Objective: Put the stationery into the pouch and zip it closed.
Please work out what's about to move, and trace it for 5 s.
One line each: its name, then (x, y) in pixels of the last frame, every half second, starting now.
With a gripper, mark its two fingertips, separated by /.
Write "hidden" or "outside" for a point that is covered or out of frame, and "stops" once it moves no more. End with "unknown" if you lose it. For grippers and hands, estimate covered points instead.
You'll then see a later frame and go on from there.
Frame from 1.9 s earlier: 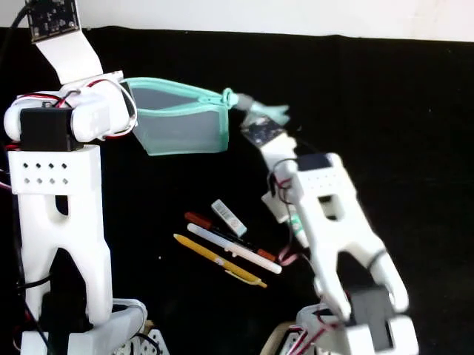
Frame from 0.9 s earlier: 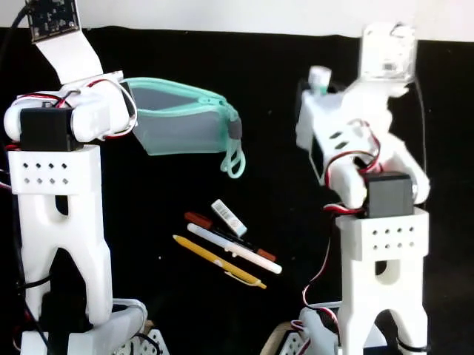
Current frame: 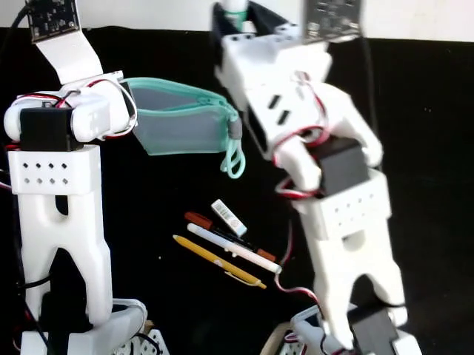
mint mesh zipper pouch: (181, 118) (181, 118) (181, 116) (181, 112) (182, 110) (182, 108) stops
green and white glue stick: (236, 12) (176, 17) (160, 38) (157, 50) hidden hidden (191, 138) stops
left gripper: (130, 104)/(131, 98) (130, 104)/(131, 98) (130, 100)/(131, 95) (131, 95)/(133, 90) (134, 91)/(135, 86) (136, 88)/(137, 83) stops
right gripper: (218, 6)/(250, 4) (159, 10)/(187, 8) (144, 31)/(171, 29) (142, 42)/(167, 40) (149, 68)/(175, 62) (157, 91)/(184, 83) (178, 106)/(204, 99) (208, 130)/(233, 121) (211, 166)/(234, 156) (213, 203)/(234, 190) (216, 223)/(234, 210)

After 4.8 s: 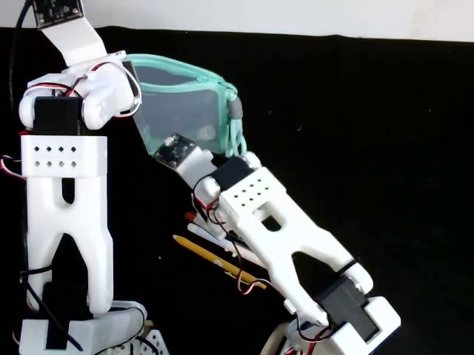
white and blue eraser: hidden hidden (232, 217) (235, 215) (240, 215) (250, 216) hidden (211, 42) (171, 33) (153, 38) (156, 57)
right gripper: (215, 225)/(234, 211) (218, 220)/(235, 207) (221, 215)/(236, 205) (226, 211)/(236, 204) (230, 210)/(241, 204) (236, 190)/(249, 185) (225, 126)/(241, 121) (200, 50)/(220, 42) (155, 30)/(174, 19) (140, 35)/(158, 26) (144, 55)/(162, 47)

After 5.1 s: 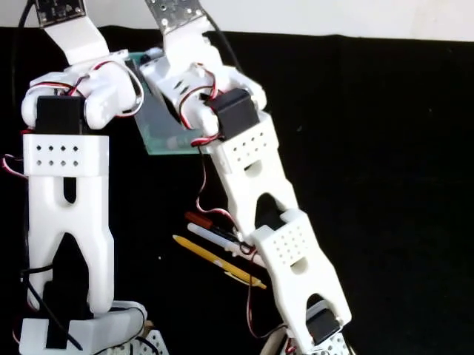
white and blue eraser: (157, 59) (164, 124) (166, 137) stops
white pen: (235, 248) (235, 248) (235, 248) (235, 248) (235, 248) (235, 248) hidden (235, 248) hidden hidden (263, 224)
right gripper: (144, 58)/(163, 50) (152, 57)/(178, 50) (176, 63)/(205, 57) (198, 89)/(225, 83) (221, 153)/(245, 141) (224, 209)/(244, 195) (210, 237)/(226, 219) (203, 236)/(214, 219) (207, 229)/(216, 217) (221, 216)/(231, 208) (246, 189)/(260, 183)

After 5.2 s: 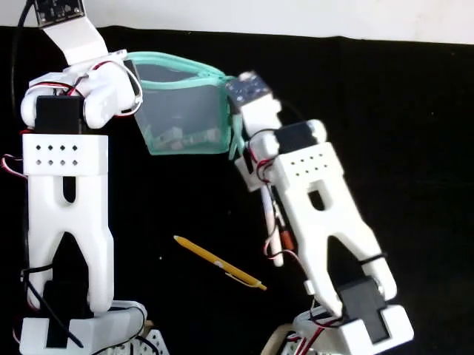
red and black marker: (273, 200) (273, 131) (248, 64) (193, 23) (169, 23) (159, 30) (161, 79) (187, 132) stops
white pen: (270, 213) (272, 219) (272, 262) (269, 275) stops
right gripper: (257, 175)/(271, 171) (260, 99)/(280, 96) (231, 35)/(256, 33) (174, 2)/(200, 0) (150, 1)/(174, 1) (142, 4)/(164, 2) (145, 17)/(173, 12) (150, 28)/(181, 22) (169, 45)/(200, 40) (199, 76)/(228, 70) (223, 141)/(248, 130)

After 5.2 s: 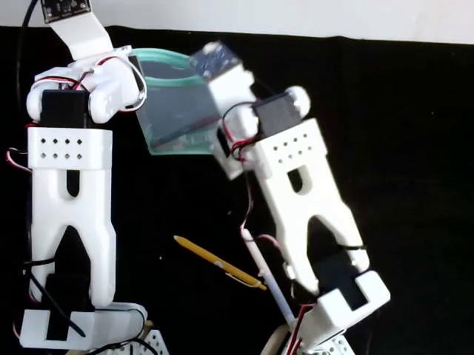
yellow pen: (220, 263) (220, 263) (220, 262) (221, 259) (222, 255) (238, 239) (261, 244) (270, 216) (248, 126) (218, 52) (192, 22)
right gripper: (233, 167)/(256, 155) (209, 221)/(227, 204) (192, 249)/(204, 229) (188, 248)/(195, 236) (190, 238)/(196, 231) (214, 208)/(221, 203) (238, 204)/(247, 200) (253, 171)/(263, 168) (230, 81)/(247, 78) (205, 12)/(224, 12) (181, 0)/(200, 0)

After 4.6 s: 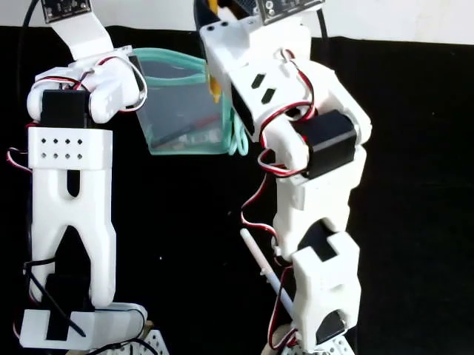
yellow pen: (213, 39) (187, 18) (175, 20) (185, 58) (189, 84) (189, 84) (185, 119) (184, 127) stops
right gripper: (201, 0)/(220, 0) (176, 0)/(195, 0) (163, 0)/(181, 0) (173, 35)/(190, 33) (190, 61)/(205, 61) (194, 58)/(217, 56) (220, 34)/(255, 37) (250, 35)/(286, 38) (256, 36)/(293, 37) (273, 131)/(301, 124) (278, 194)/(302, 183)

